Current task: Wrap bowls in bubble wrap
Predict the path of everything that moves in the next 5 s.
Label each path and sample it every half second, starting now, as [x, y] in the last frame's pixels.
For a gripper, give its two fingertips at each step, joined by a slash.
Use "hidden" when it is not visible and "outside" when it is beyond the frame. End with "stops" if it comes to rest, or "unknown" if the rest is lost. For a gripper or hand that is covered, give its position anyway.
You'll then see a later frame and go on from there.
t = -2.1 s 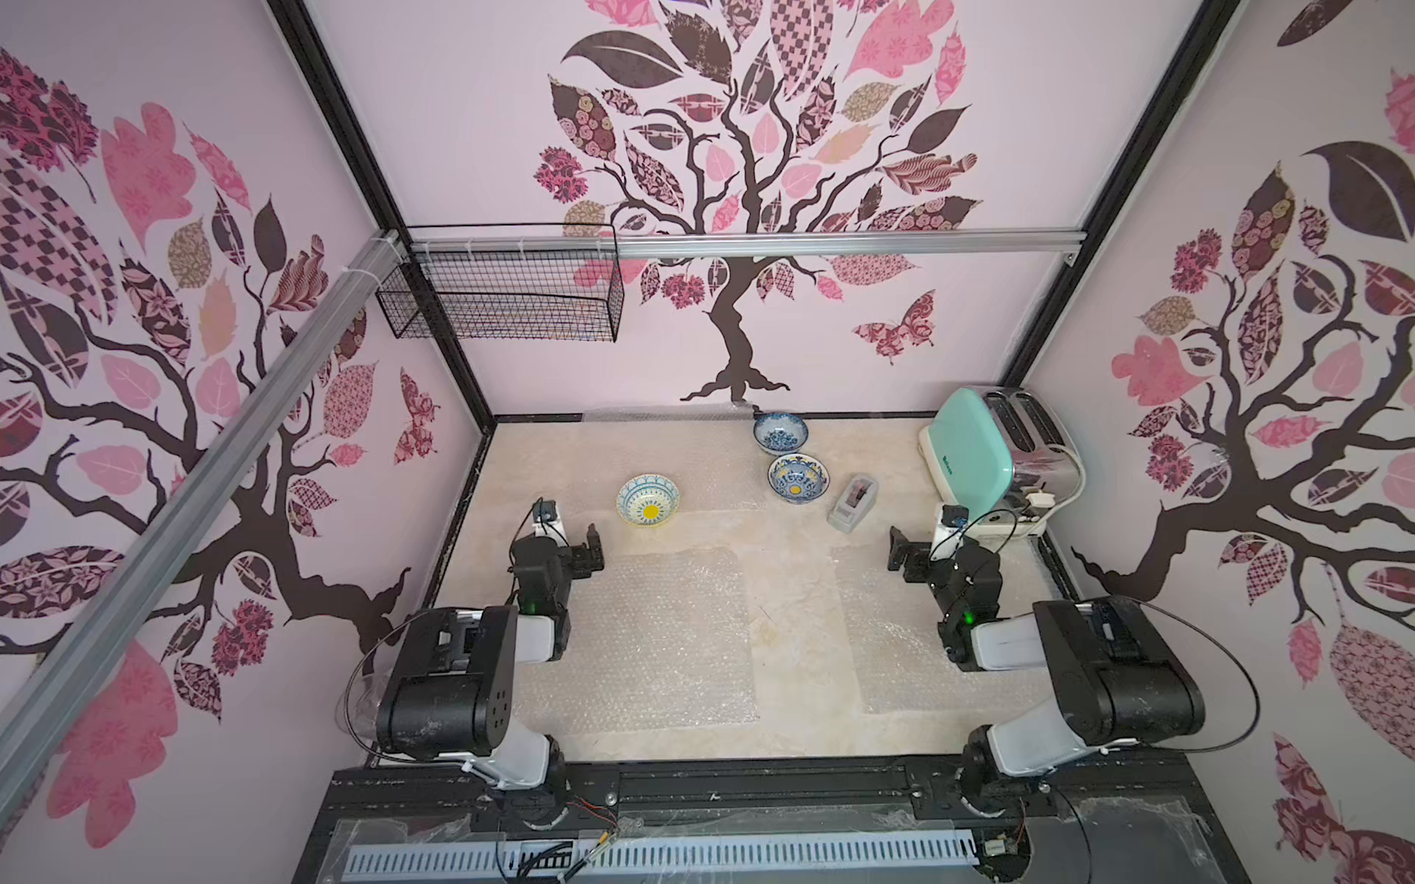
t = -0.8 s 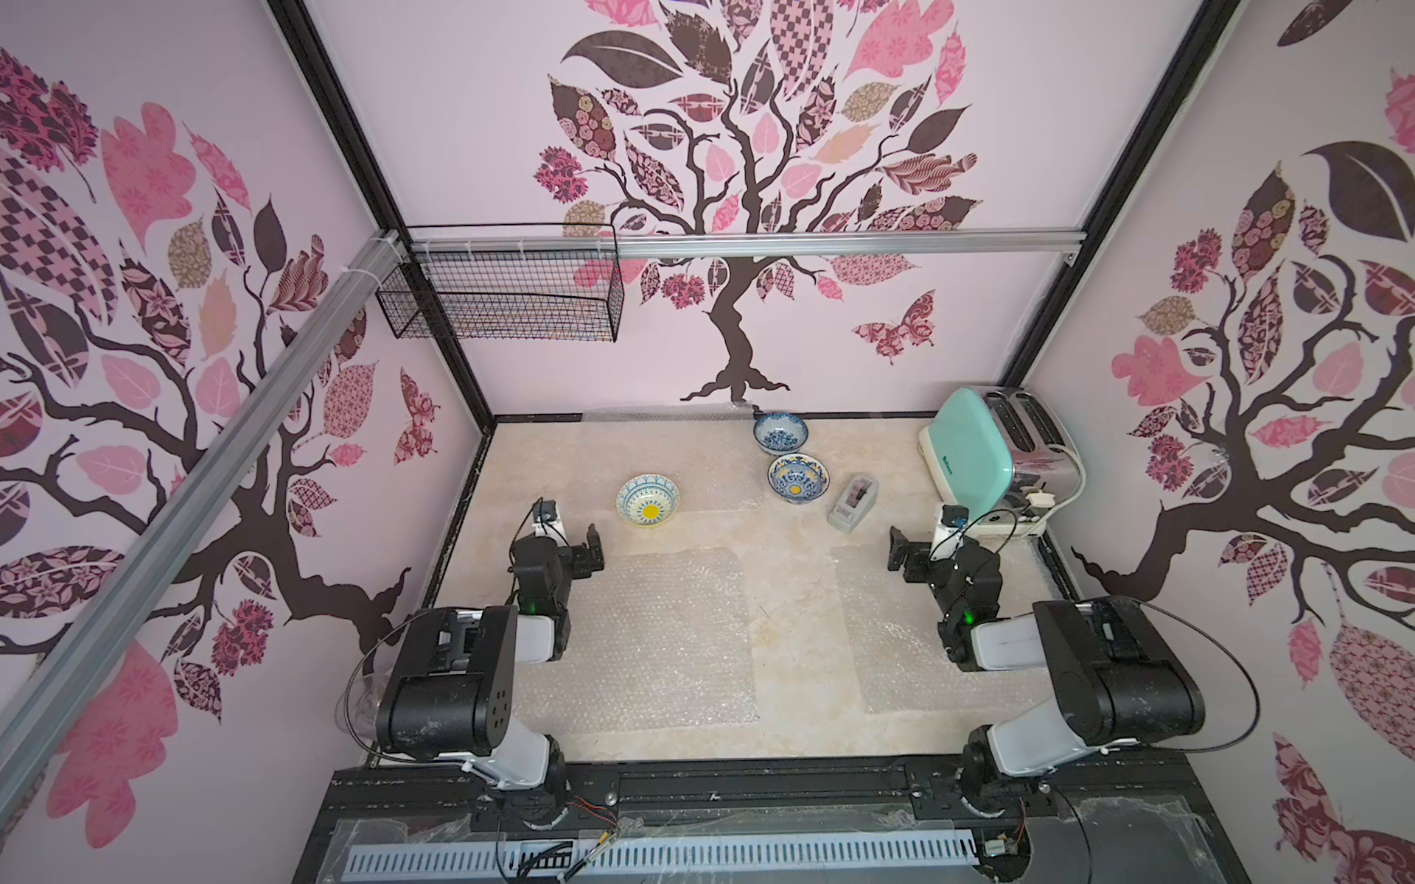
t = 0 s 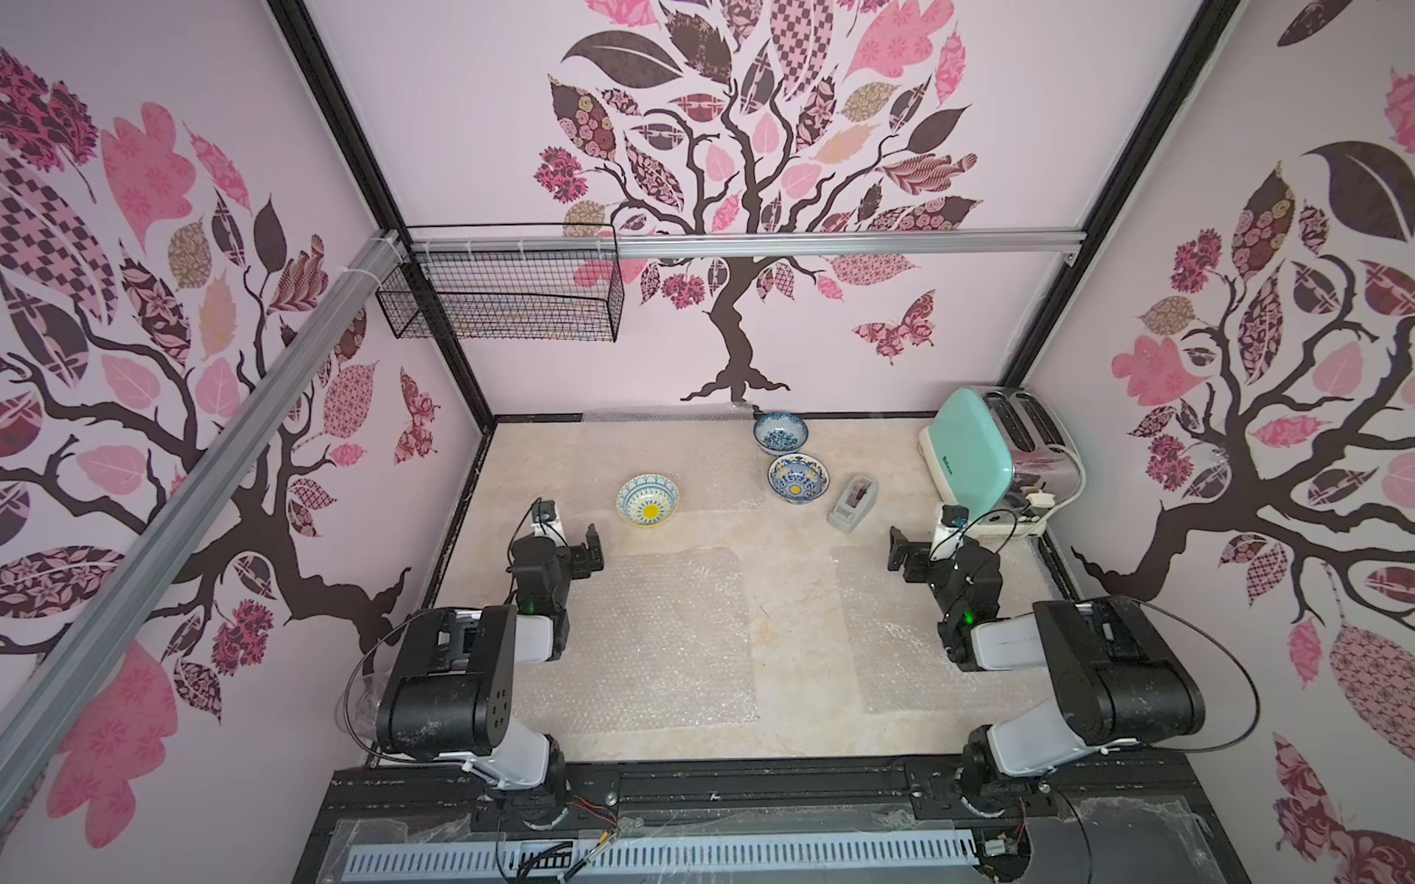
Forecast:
bubble wrap sheet: [637, 641] [637, 641] [637, 641] [637, 641] [637, 641] [635, 644] [662, 640] [707, 632] stops
robot's left gripper: [538, 532]/[591, 526] [525, 493]/[583, 475] [534, 499]/[577, 470] [515, 585]/[574, 566] [505, 592]/[564, 572] [506, 592]/[565, 573] [507, 593]/[565, 573] [507, 593]/[565, 573] [558, 564]/[600, 545] [588, 531]/[611, 514] [619, 512]/[637, 499]
robot's right gripper: [895, 530]/[945, 530] [899, 530]/[950, 531] [932, 501]/[971, 515] [789, 585]/[811, 587] [741, 602]/[763, 602] [721, 603]/[732, 602] [767, 609]/[768, 609] [807, 604]/[817, 603] [812, 570]/[834, 565] [819, 581]/[838, 576] [818, 584]/[838, 580]

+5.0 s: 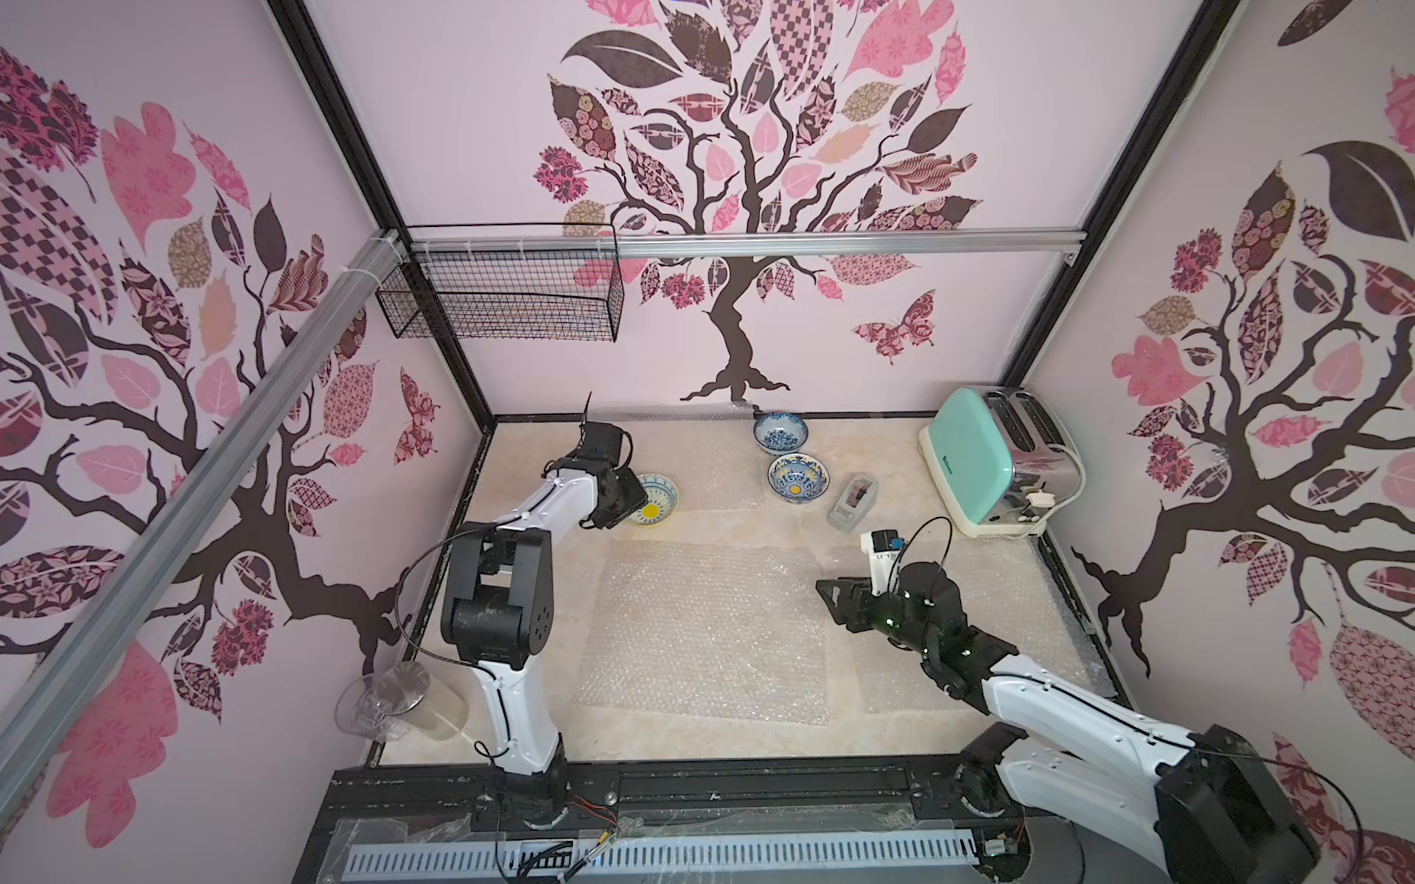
yellow-centred patterned bowl: [646, 499] [646, 499] [649, 499] [653, 498] [659, 500] [675, 534] [700, 595] [707, 612] stops
robot's left gripper: [619, 511]/[637, 499] [614, 514]/[635, 500] [601, 514]/[622, 500] [618, 519]/[626, 513] [627, 508]/[629, 507] [638, 513]/[640, 511] [671, 623]/[673, 622] [674, 611]/[676, 610] [672, 613]/[675, 612] [648, 605]/[672, 594] [628, 586]/[654, 573]

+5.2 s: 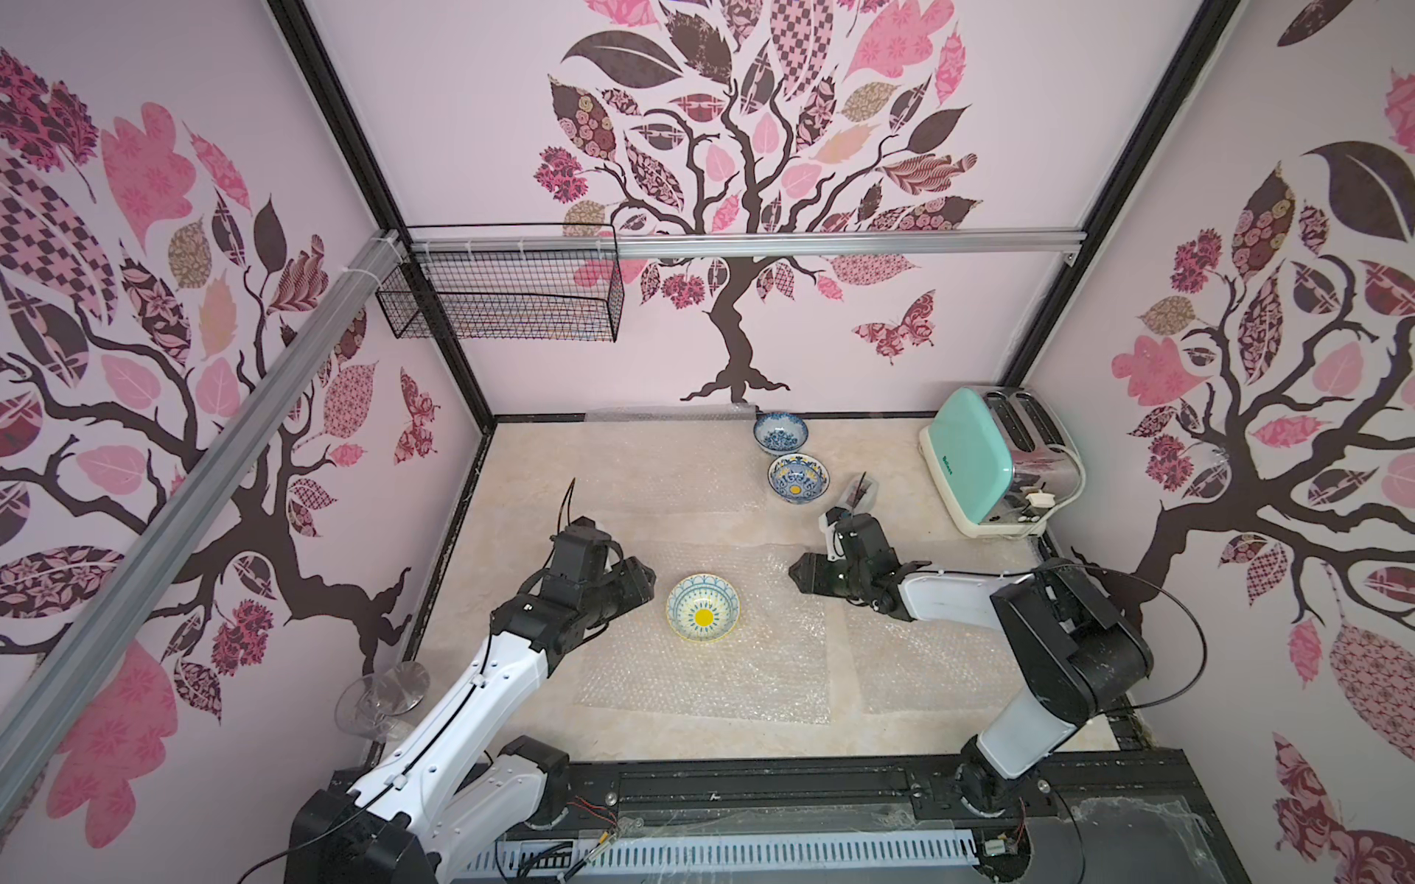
robot's left gripper: [627, 589]/[653, 576] [628, 600]/[654, 586] [629, 599]/[655, 585] [644, 606]/[667, 593] [646, 608]/[674, 592] [662, 614]/[692, 597] [661, 625]/[684, 613] [660, 623]/[681, 613] [660, 624]/[680, 615] [631, 609]/[661, 593] [574, 580]/[597, 557]
robot's right gripper: [788, 569]/[809, 571] [774, 573]/[778, 572] [733, 606]/[736, 603] [710, 617]/[713, 614] [699, 631]/[704, 626] [697, 636]/[705, 626] [697, 628]/[708, 612] [727, 575]/[755, 562] [717, 596]/[744, 582] stops

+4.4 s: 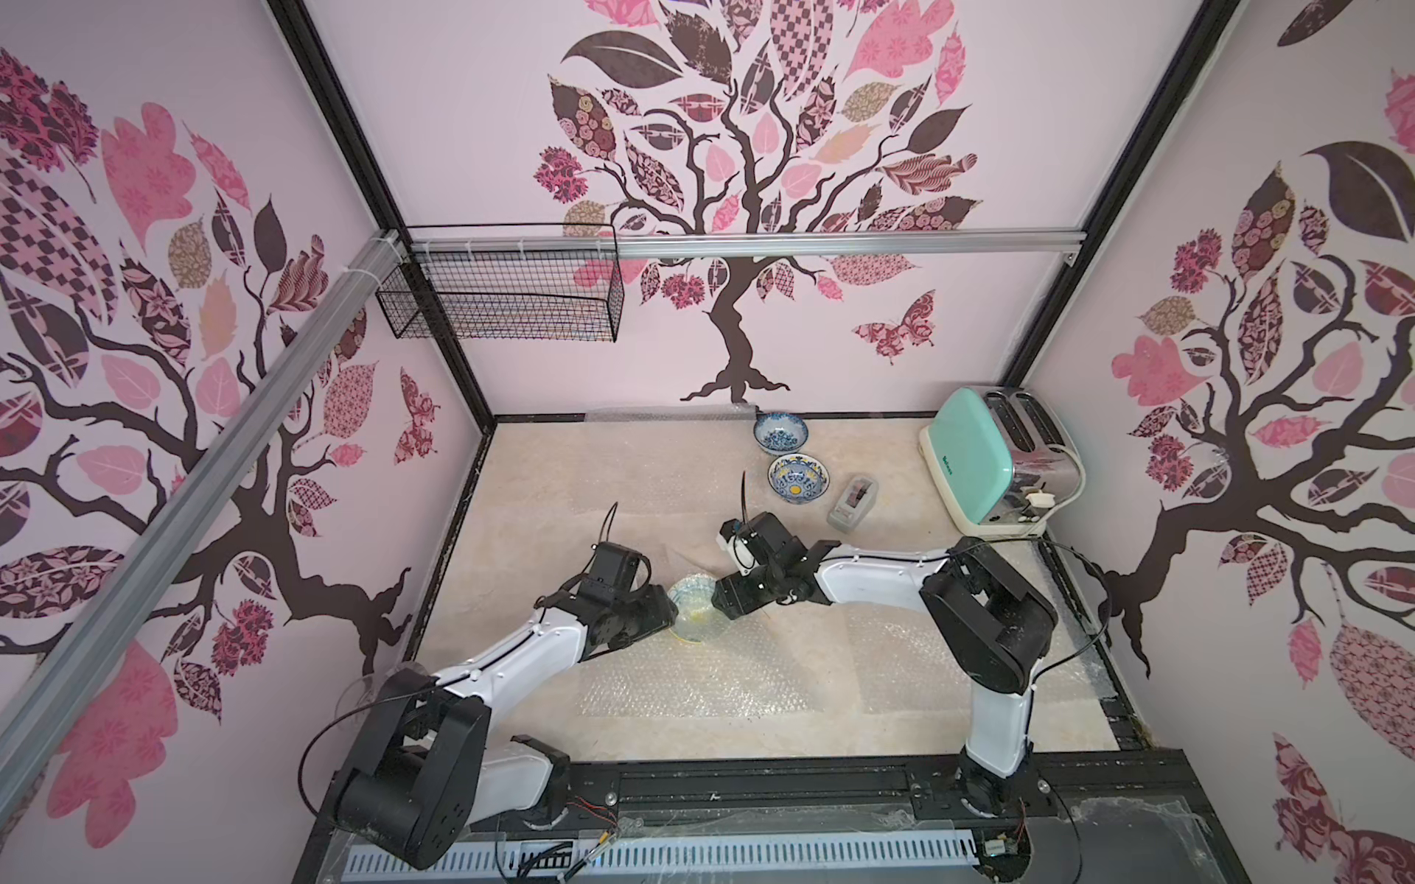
robot's left gripper: [647, 623]/[675, 609] [563, 584]/[588, 559] [609, 567]/[619, 557] [631, 549]/[632, 548] [689, 583]/[690, 583] [700, 625]/[701, 625] [694, 633]/[695, 633] [694, 634]/[695, 634] [667, 620]/[689, 613] [576, 668]/[610, 643] [618, 692]/[642, 673]

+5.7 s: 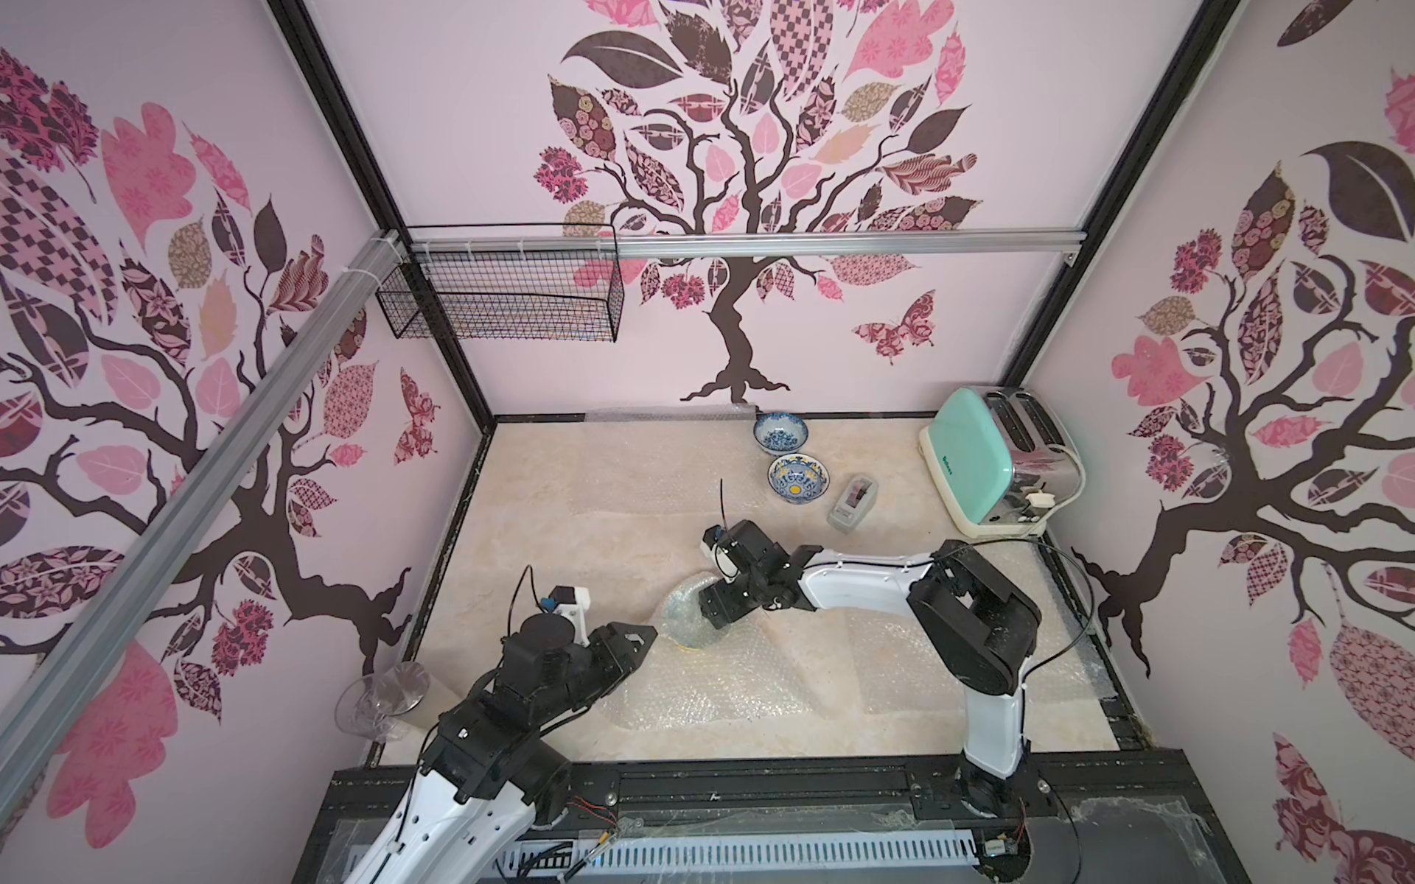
robot's left gripper: [641, 648]/[656, 633] [592, 717]/[613, 686] [629, 706]/[637, 695] [663, 644]/[664, 643] [685, 613]/[686, 612] [660, 594]/[676, 586] [603, 639]/[640, 605] [640, 657]/[665, 629] [652, 664]/[671, 640] [662, 658]/[665, 656] [683, 613]/[683, 611]

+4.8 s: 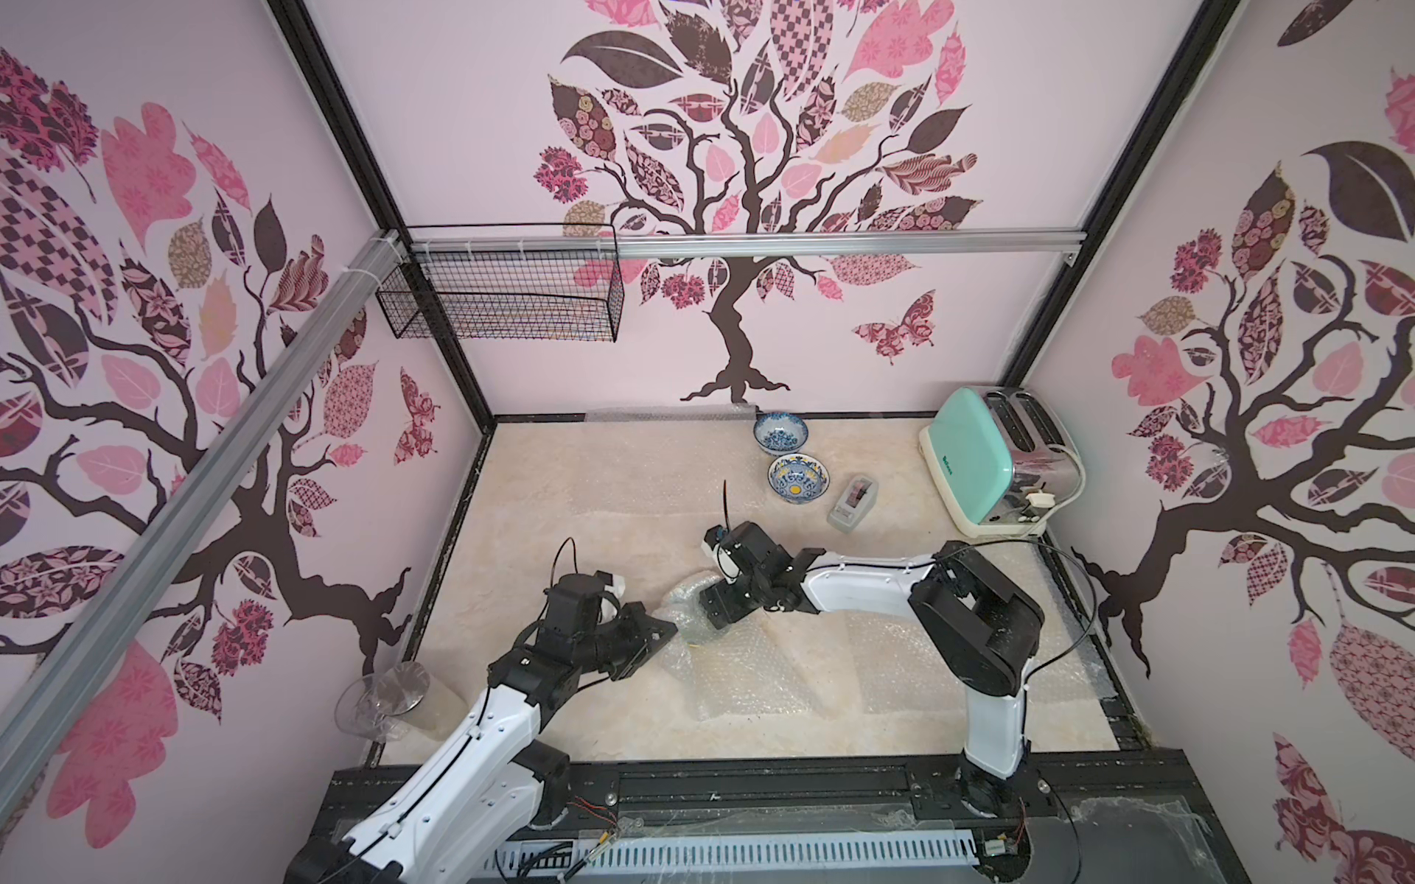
robot's left gripper: [675, 632]/[676, 631] [687, 607]/[688, 606] [677, 620]/[678, 619] [684, 611]/[685, 611] [685, 611]/[686, 610] [685, 609]/[686, 608] [686, 607]/[687, 606] [685, 603]/[687, 601] [635, 596]/[665, 579] [656, 604]/[685, 588] [666, 615]/[693, 598]

